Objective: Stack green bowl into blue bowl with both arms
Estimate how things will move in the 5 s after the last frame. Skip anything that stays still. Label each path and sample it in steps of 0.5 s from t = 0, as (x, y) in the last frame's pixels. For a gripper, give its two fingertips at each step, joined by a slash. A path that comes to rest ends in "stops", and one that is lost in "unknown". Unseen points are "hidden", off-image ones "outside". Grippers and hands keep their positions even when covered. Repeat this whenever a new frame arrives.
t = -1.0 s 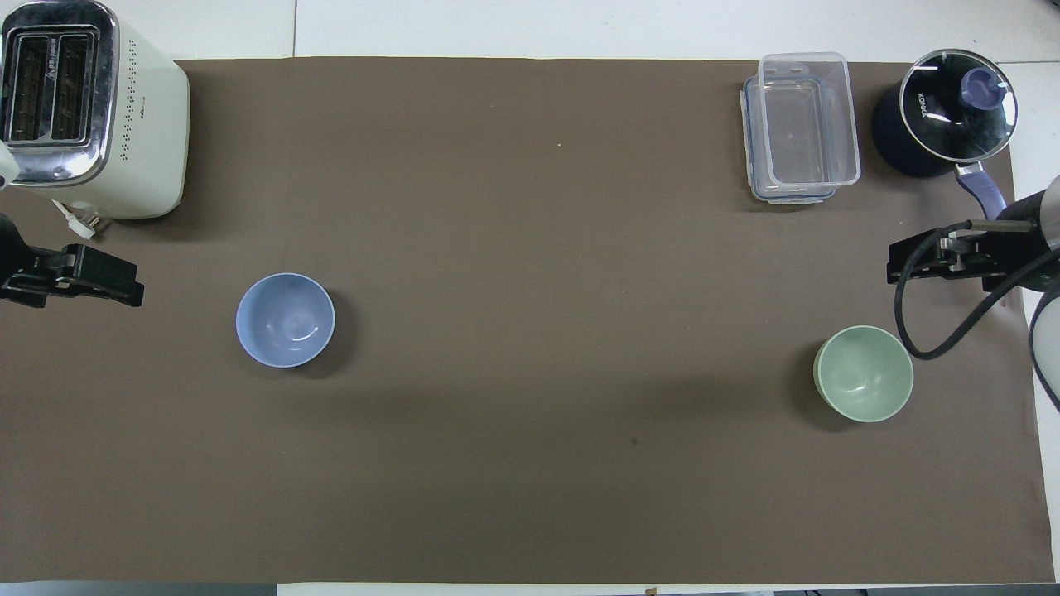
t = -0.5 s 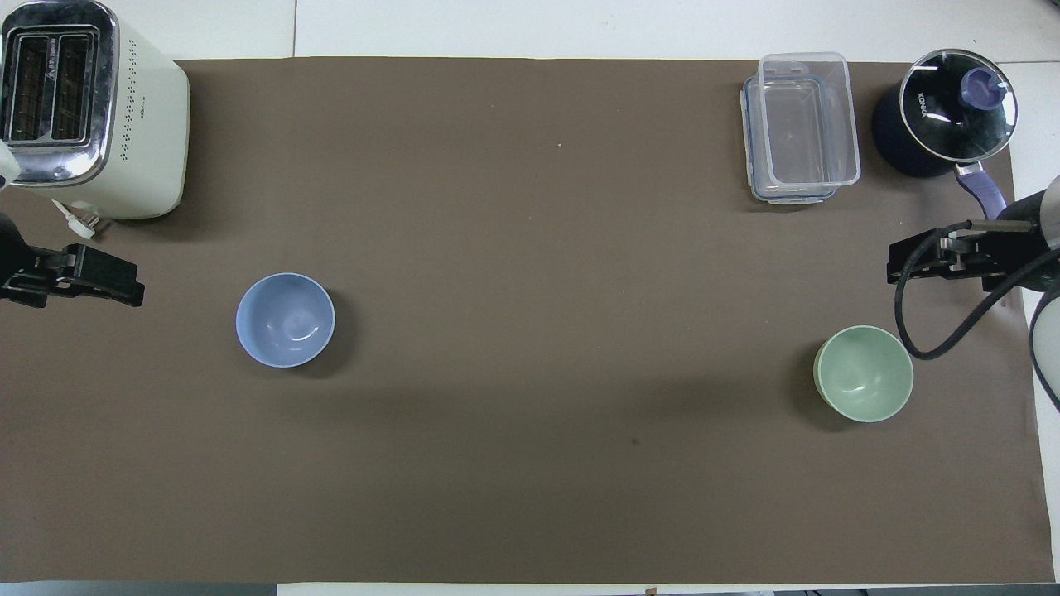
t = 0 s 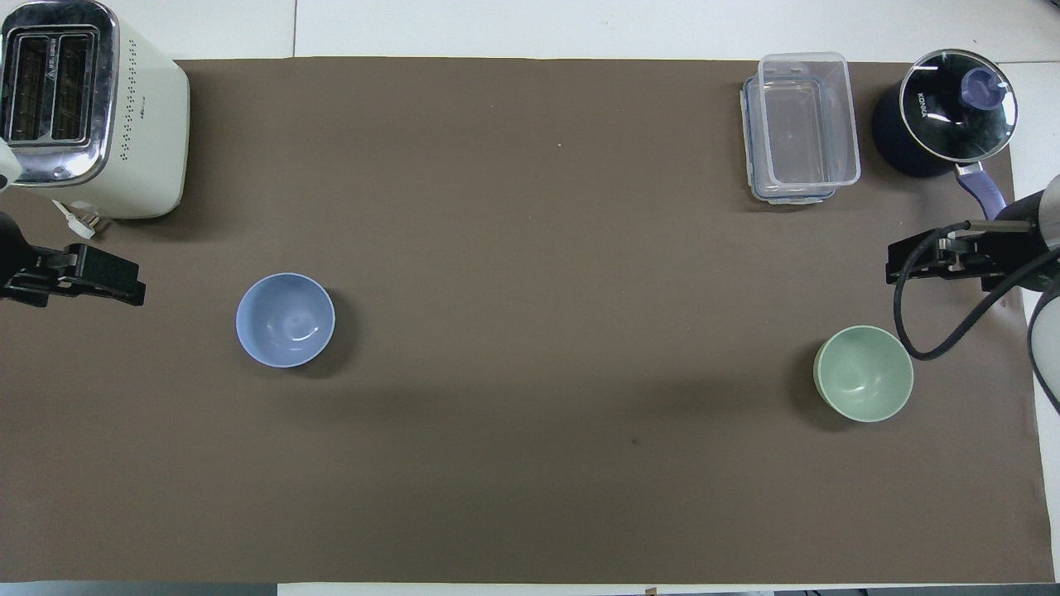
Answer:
blue bowl: (285, 320) (285, 320) (285, 320) (285, 320) (293, 321) (376, 297) (527, 323) (555, 346) stops
green bowl: (863, 374) (863, 374) (863, 374) (863, 374) (863, 374) (864, 374) (872, 366) (884, 341) (818, 303) (658, 309) (570, 324)
robot's left gripper: (133, 292)/(41, 294) (210, 290)/(137, 292) (259, 313)/(203, 311) (269, 324)/(225, 321) (252, 320)/(250, 320) (326, 281)/(323, 281) (498, 338)/(496, 338) (512, 351)/(509, 351) (501, 317)/(450, 328) (307, 256)/(236, 268) (185, 283)/(104, 285)
robot's right gripper: (984, 279)/(894, 273) (985, 279)/(894, 272) (970, 296)/(892, 291) (962, 333)/(894, 331) (935, 358)/(873, 354) (922, 367)/(885, 368) (911, 367)/(907, 367) (934, 335)/(930, 335) (862, 297)/(859, 297) (700, 312)/(697, 311) (617, 331)/(614, 331)

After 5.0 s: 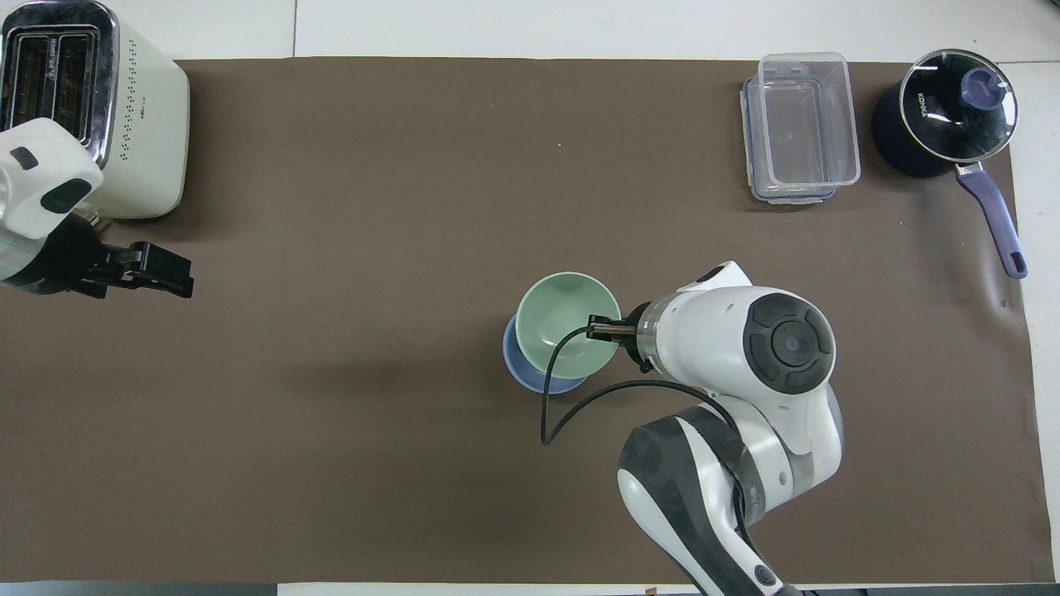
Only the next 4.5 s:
green bowl: (568, 324) (560, 330) (556, 339) (551, 349) stops
robot's left gripper: (184, 284)/(102, 286) (154, 292)/(66, 294) stops
robot's right gripper: (616, 332)/(613, 332) (607, 339)/(604, 339) (603, 348)/(600, 347) (598, 357)/(595, 357) (612, 356)/(584, 353) (741, 311)/(678, 302) (876, 268)/(805, 262) (939, 232)/(857, 226) (979, 248)/(888, 242) (981, 277)/(890, 271)

